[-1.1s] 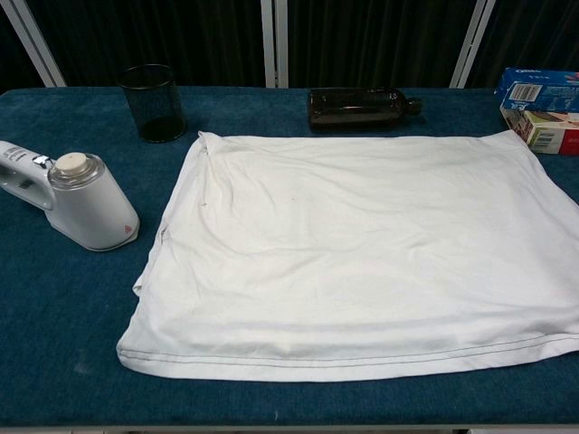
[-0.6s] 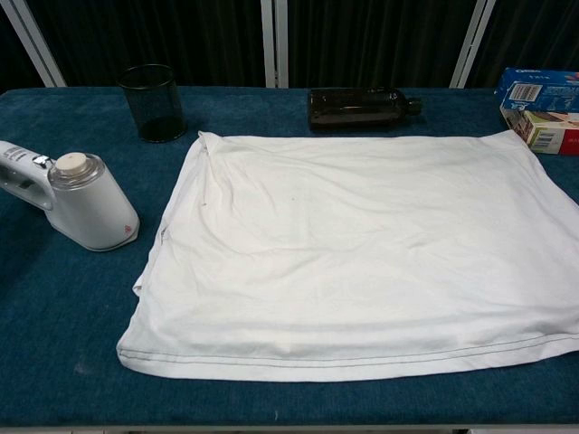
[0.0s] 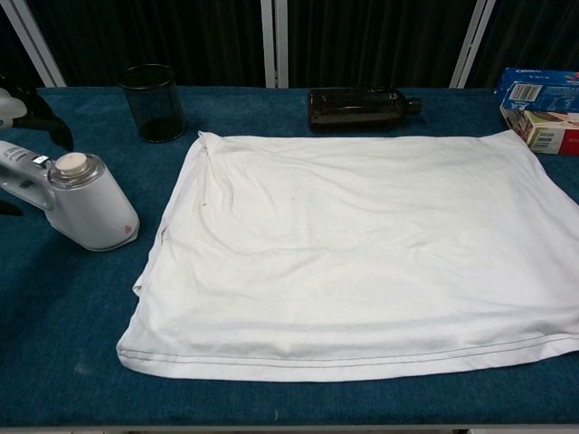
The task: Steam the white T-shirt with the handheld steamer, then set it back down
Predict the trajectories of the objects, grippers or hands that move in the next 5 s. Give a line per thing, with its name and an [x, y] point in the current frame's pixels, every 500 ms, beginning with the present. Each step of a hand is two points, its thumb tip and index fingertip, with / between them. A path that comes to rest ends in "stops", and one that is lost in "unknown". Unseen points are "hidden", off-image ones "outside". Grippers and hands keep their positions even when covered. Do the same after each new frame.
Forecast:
white handheld steamer: [74, 199] [74, 199] [74, 199] [73, 200] [68, 204] [62, 207] [74, 192] [124, 157] [210, 169] [255, 209] [235, 185]
left robot hand: [22, 213]/[71, 149] [42, 216]/[68, 160] [51, 226]/[72, 166] [56, 232]/[70, 175] [61, 238]/[66, 186] [59, 237]/[61, 191] [60, 215]/[65, 173] [117, 181]/[111, 139] [213, 190]/[189, 150] [270, 225]/[248, 186] [251, 201]/[227, 167]
right robot hand: outside outside outside outside outside outside outside outside [577, 244]/[553, 209] [573, 297]/[492, 263] [573, 298]/[493, 263]

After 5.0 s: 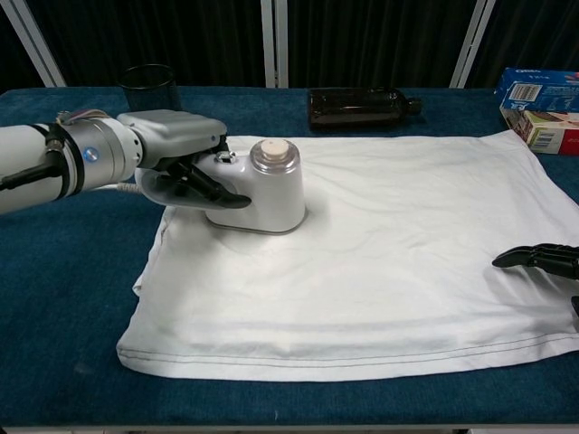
white handheld steamer: [235, 185] [201, 162] [240, 216] [181, 206] [122, 176] [242, 187] [258, 174] [168, 156] [90, 120] [78, 171] [90, 175]
left robot hand: [251, 201]/[227, 167] [217, 174]/[187, 141] [257, 231]/[231, 193] [198, 222]/[170, 186] [143, 188]/[107, 154] [261, 201]/[233, 166] [275, 185]/[246, 155] [188, 165]/[158, 136] [110, 132]/[69, 103] [90, 180]/[50, 150] [92, 184]/[94, 129]
right robot hand: [573, 298]/[493, 263] [570, 297]/[491, 261] [569, 297]/[490, 262] [570, 295]/[491, 260] [572, 294]/[493, 259] [574, 295]/[494, 259] [574, 294]/[495, 259] [571, 293]/[493, 258] [577, 255]/[514, 221] outside outside

